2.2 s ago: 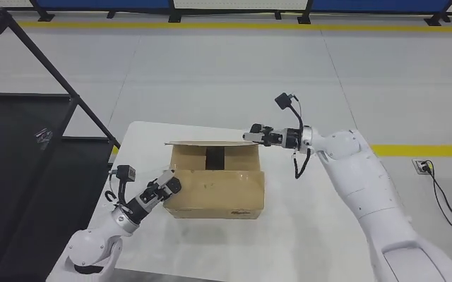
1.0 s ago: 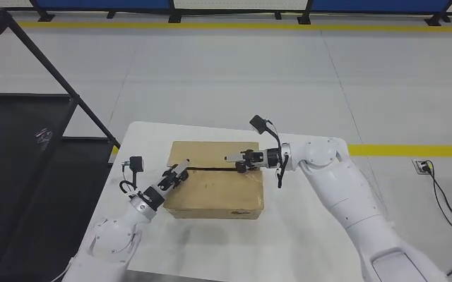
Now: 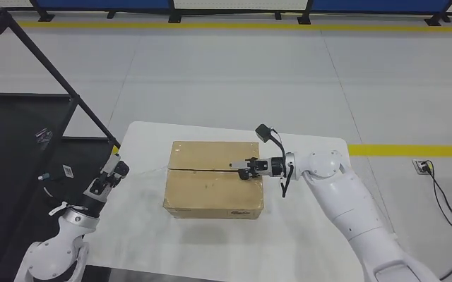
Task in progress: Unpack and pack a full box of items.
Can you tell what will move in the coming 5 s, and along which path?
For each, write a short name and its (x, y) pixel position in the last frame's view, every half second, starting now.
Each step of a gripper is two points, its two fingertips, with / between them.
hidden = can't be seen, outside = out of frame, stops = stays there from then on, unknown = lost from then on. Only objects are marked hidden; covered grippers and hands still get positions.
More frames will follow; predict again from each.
clear packing tape strip: (140, 174) (140, 174) (140, 174) (140, 174) (132, 168) (125, 163) (129, 161) (135, 160) (143, 158) (157, 152) (172, 153)
robot's left gripper: (121, 164)/(116, 156) (130, 178)/(126, 165) (144, 189)/(140, 172) (152, 189)/(148, 166) (148, 175)/(139, 152) (131, 158)/(116, 140) (120, 154)/(103, 140) (121, 148)/(102, 137) (133, 144)/(116, 135) (156, 140)/(144, 133) (179, 141)/(174, 133)
robot's right gripper: (231, 165)/(240, 170) (229, 161)/(237, 170) (228, 161)/(237, 172) (228, 161)/(237, 172) (228, 161)/(237, 172) (228, 161)/(237, 172) (228, 161)/(237, 172) (228, 161)/(237, 172) (228, 161)/(237, 172) (229, 159)/(237, 170) (248, 156)/(252, 165)

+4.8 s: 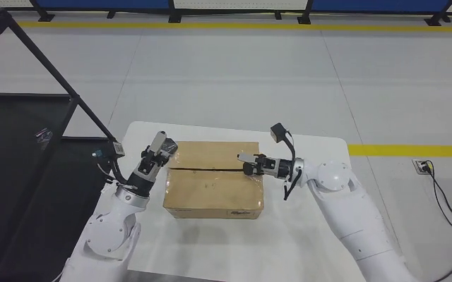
clear packing tape strip: (167, 153) (180, 154) (188, 155) (194, 158) (200, 159) (203, 161) (205, 163) stops
robot's left gripper: (170, 142)/(162, 134) (191, 141)/(189, 133) (201, 143)/(201, 136) (212, 149)/(218, 143) (225, 148)/(234, 140) (224, 147)/(233, 140) (223, 147)/(233, 140) (235, 149)/(248, 142) stops
robot's right gripper: (239, 155)/(245, 165) (258, 161)/(260, 169) (262, 164)/(264, 173) (265, 163)/(265, 172) (233, 182)/(240, 188) (242, 187)/(250, 191) (262, 185)/(262, 190) (285, 194)/(275, 196) (283, 188)/(274, 192) stops

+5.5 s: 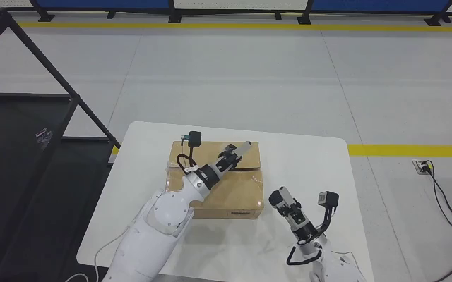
robot's left gripper: (235, 150)/(249, 143) (224, 150)/(238, 146) (237, 143)/(252, 139) (247, 142)/(264, 137) (260, 142)/(278, 137) (196, 114)/(190, 114) (126, 147)/(107, 144) (125, 151)/(101, 146) (135, 159)/(113, 152) (142, 159)/(121, 152) (143, 159)/(122, 152)
robot's right gripper: (282, 189)/(274, 193) (289, 179)/(280, 181) (312, 174)/(299, 175) (322, 174)/(307, 175) (333, 175)/(316, 176) (324, 162)/(313, 163) (304, 163)/(305, 159) (233, 181)/(258, 161) (213, 174)/(243, 155) (217, 166)/(250, 147) (230, 165)/(242, 158)

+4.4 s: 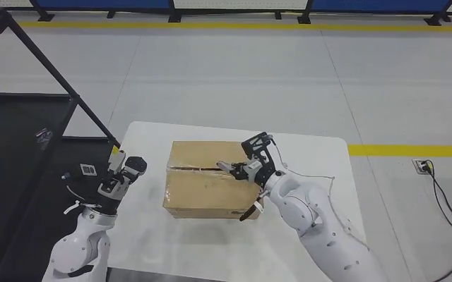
clear packing tape strip: (210, 173) (210, 173) (210, 173) (210, 173) (210, 173) (207, 162) (202, 152) (202, 152) (206, 153) (211, 155) (214, 162)
robot's left gripper: (141, 160)/(120, 153) (143, 159)/(123, 152) (141, 160)/(120, 153) (141, 160)/(120, 153) (140, 160)/(119, 153) (150, 157)/(132, 148) (166, 157)/(154, 143) (165, 155)/(154, 138) (171, 161)/(164, 145) (175, 161)/(168, 145) (176, 163)/(171, 146)
robot's right gripper: (216, 165)/(249, 147) (228, 165)/(242, 157) (230, 160)/(245, 152) (232, 166)/(248, 159) (235, 165)/(236, 164) (233, 145)/(234, 145) (228, 138)/(228, 138) (231, 138)/(231, 138) (236, 135)/(236, 135) (245, 141)/(245, 141) (250, 155)/(250, 155)

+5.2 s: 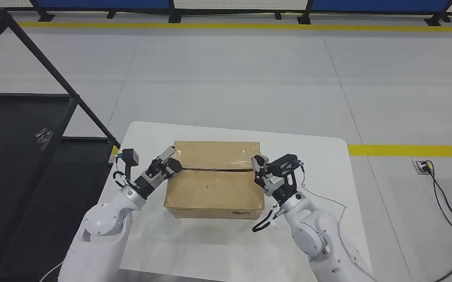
robot's right gripper: (251, 158)/(251, 158) (253, 164)/(254, 164) (247, 168)/(263, 161) (255, 166)/(271, 160) (235, 160)/(249, 156) (225, 147)/(248, 145) (230, 145)/(256, 146) (259, 147)/(278, 152) (258, 152)/(264, 156) (261, 154)/(261, 154) (261, 162)/(262, 162)

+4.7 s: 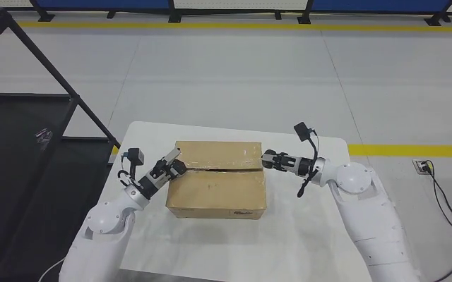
robot's left gripper: (182, 165)/(177, 149) (186, 160)/(182, 144) (192, 159)/(190, 143) (193, 161)/(191, 145) (195, 161)/(194, 145) (196, 161)/(194, 145) (197, 162)/(195, 146) (196, 161)/(194, 145) (196, 160)/(193, 145) (194, 160)/(191, 145) (192, 161)/(189, 146)
robot's right gripper: (261, 156)/(261, 156) (262, 164)/(262, 164) (263, 164)/(263, 164) (260, 160)/(260, 160) (260, 157)/(270, 159) (237, 169)/(250, 165) (203, 164)/(217, 163) (203, 160)/(206, 161) (210, 168)/(210, 168) (222, 170)/(222, 170) (236, 168)/(236, 168)

